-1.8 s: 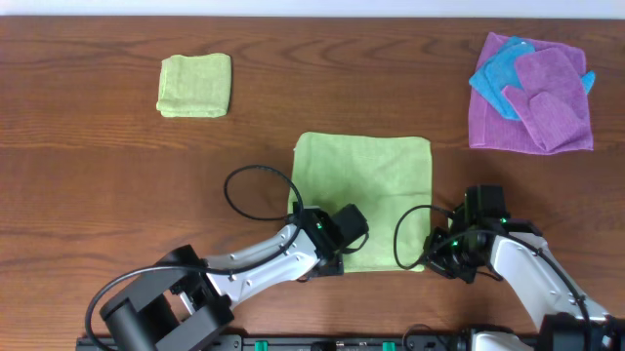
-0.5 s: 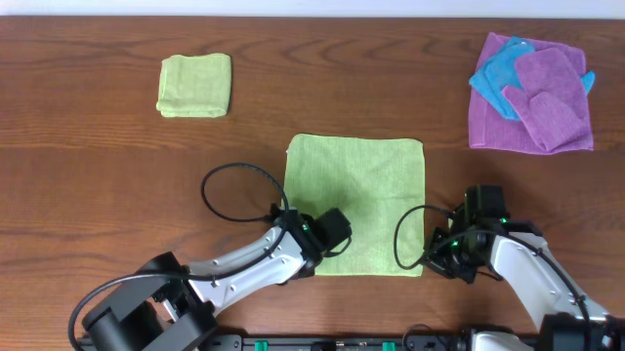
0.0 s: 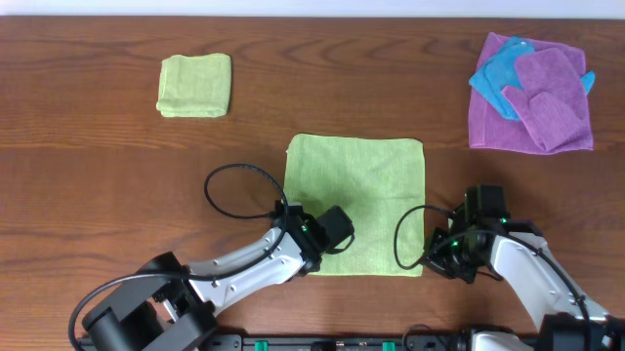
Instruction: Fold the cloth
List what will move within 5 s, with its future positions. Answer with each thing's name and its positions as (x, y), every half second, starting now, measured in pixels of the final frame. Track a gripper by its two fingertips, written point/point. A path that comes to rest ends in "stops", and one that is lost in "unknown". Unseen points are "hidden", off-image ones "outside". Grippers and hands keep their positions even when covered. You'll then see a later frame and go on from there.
green cloth: (355, 206) (355, 206) (355, 206) (356, 208) (359, 209) (361, 203) (361, 195) (362, 186) (361, 179) (361, 174) (360, 171)
robot's left gripper: (285, 257)/(288, 257) (286, 257)/(287, 257) (286, 257)/(288, 257) (286, 257)/(288, 257) (290, 258)/(291, 258) (287, 242)/(288, 242) (286, 231)/(287, 231) (285, 215)/(286, 215) (287, 188)/(288, 188) (292, 168)/(293, 168) (295, 159)/(295, 159)
robot's right gripper: (422, 261)/(424, 263) (413, 257)/(426, 266) (414, 262)/(426, 270) (414, 268)/(414, 268) (421, 270)/(421, 270) (422, 266)/(422, 266) (420, 248)/(420, 248) (421, 222)/(421, 222) (424, 203)/(424, 203) (427, 187)/(427, 187) (428, 173)/(428, 173)

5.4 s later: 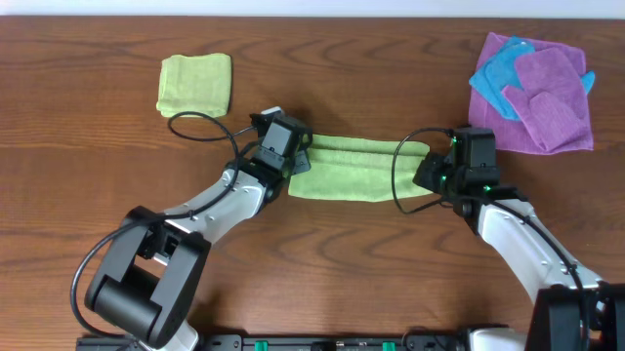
green cloth: (359, 169) (359, 169) (359, 169) (358, 172) (359, 173) (359, 173) (359, 177) (362, 183) stops
robot's left gripper: (290, 151)/(291, 150) (275, 155)/(314, 144) (287, 159)/(325, 149) (287, 162)/(325, 152) (287, 162)/(325, 152) (287, 162)/(325, 152) (287, 162)/(325, 152) (286, 162)/(324, 152) (290, 162)/(327, 152) (298, 151)/(339, 148) (300, 159)/(340, 155)
robot's right gripper: (425, 167)/(425, 167) (410, 165)/(446, 182) (417, 178)/(435, 184) (412, 186)/(416, 187) (417, 201)/(435, 205) (419, 186)/(439, 187) (409, 191)/(421, 192) (408, 227)/(424, 231) (432, 203)/(454, 205) (421, 190)/(447, 184) (423, 177)/(445, 168)

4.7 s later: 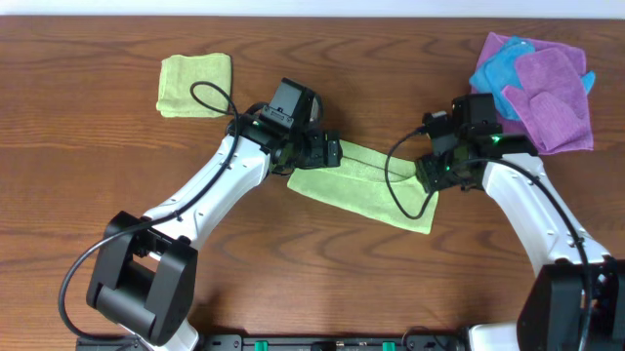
green cloth: (364, 183) (364, 183) (364, 184) (367, 184) (370, 185) (374, 186) (378, 186) (375, 186) (367, 184) (360, 183) (355, 185)
robot's left gripper: (299, 156)/(340, 153) (300, 158)/(341, 155) (300, 157)/(341, 154) (303, 153)/(343, 148) (309, 154)/(349, 146) (321, 154)/(358, 146) (327, 162)/(363, 156) (324, 169)/(358, 166) (314, 177)/(315, 177) (308, 185)/(309, 185) (296, 189)/(331, 182)
robot's right gripper: (418, 176)/(443, 168) (425, 180)/(439, 174) (434, 181)/(437, 180) (428, 188)/(457, 177) (457, 184)/(486, 177) (443, 181)/(480, 177) (416, 192)/(438, 199) (407, 219)/(407, 219) (405, 201)/(405, 201) (405, 207)/(405, 207) (387, 206)/(409, 202)

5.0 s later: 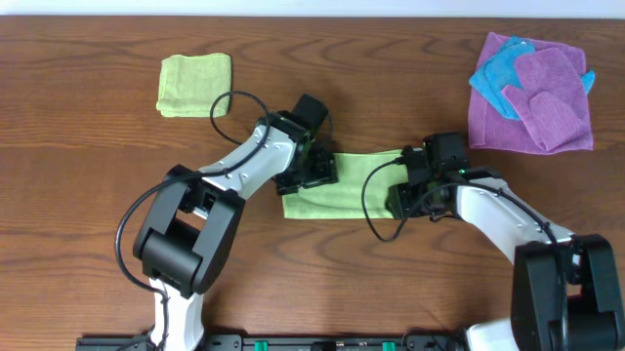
green cloth: (355, 185) (354, 183) (355, 180) (355, 179) (355, 179) (355, 179) (355, 180) (353, 181) (348, 181) (342, 181) (334, 180)
robot's left gripper: (296, 189)/(331, 182) (296, 186)/(336, 177) (301, 168)/(341, 160) (294, 174)/(332, 169) (298, 171)/(304, 170) (292, 181)/(293, 181) (288, 188)/(289, 188) (292, 190)/(293, 190) stops
robot's right gripper: (387, 206)/(409, 202) (379, 194)/(405, 191) (387, 187)/(417, 184) (427, 175)/(459, 178) (408, 191)/(435, 194) (408, 189)/(433, 195) (405, 192)/(427, 199) (405, 199)/(410, 201) (409, 206)/(409, 206) (392, 193)/(392, 193) (368, 178)/(368, 178)

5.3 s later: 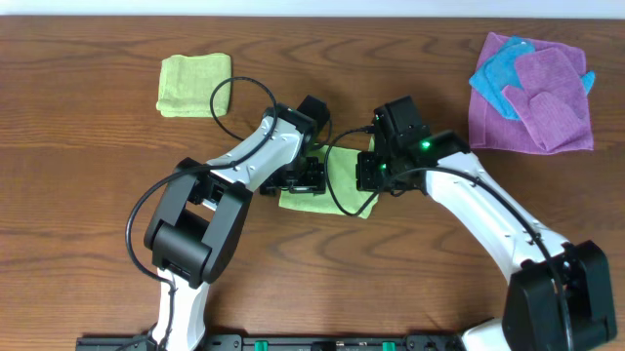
green cloth: (330, 179) (330, 179) (314, 175) (297, 168) (294, 168) stops
robot's left gripper: (277, 193)/(312, 193) (262, 174)/(305, 174) (185, 161)/(232, 154) (170, 164)/(217, 155) (172, 164)/(219, 155) (173, 163)/(219, 154) (173, 163)/(220, 154) (191, 172)/(238, 163) (236, 160)/(279, 155) (203, 134)/(243, 123) (186, 144)/(226, 127)
robot's right gripper: (362, 180)/(362, 180) (362, 180)/(362, 180) (334, 188)/(334, 188) (316, 175)/(316, 175) (293, 174)/(293, 174) (277, 175)/(277, 175) (267, 160)/(285, 158) (262, 164)/(305, 159) (307, 150)/(341, 140) (316, 150)/(338, 141) (322, 156)/(327, 154)

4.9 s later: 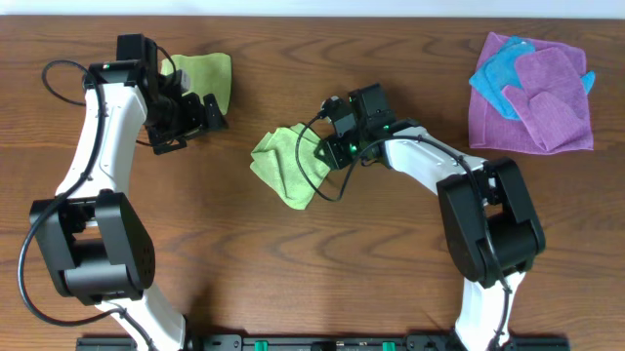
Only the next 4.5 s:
green cloth: (292, 165) (300, 157) (309, 149) (310, 148) (309, 148) (309, 152) (313, 171) (332, 198) (329, 177) (331, 175)
robot's left gripper: (186, 142)/(225, 126) (187, 150)/(226, 133) (187, 153)/(226, 136) (187, 151)/(226, 134) (187, 150)/(226, 133) (187, 149)/(227, 133) (187, 149)/(227, 133) (187, 149)/(227, 133) (187, 149)/(227, 133) (193, 152)/(229, 139)
robot's right gripper: (316, 154)/(328, 148) (332, 143)/(336, 140) (334, 122)/(359, 106) (316, 131)/(347, 121) (297, 147)/(319, 142) (309, 147)/(309, 147) (313, 179)/(313, 179) (334, 211)/(334, 211) (330, 191)/(330, 191) (324, 168)/(352, 156)

